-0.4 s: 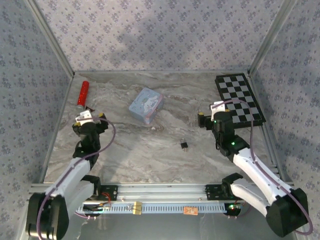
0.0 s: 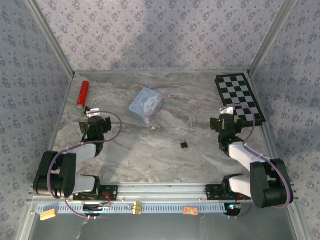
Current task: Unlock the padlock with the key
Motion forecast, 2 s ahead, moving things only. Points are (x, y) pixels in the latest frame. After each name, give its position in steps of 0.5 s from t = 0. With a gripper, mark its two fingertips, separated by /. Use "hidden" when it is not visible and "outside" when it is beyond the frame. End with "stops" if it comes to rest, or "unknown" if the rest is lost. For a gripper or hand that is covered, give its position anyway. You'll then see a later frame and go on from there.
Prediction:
robot's left gripper: (86, 122)/(104, 118) (91, 116)/(108, 115) stops

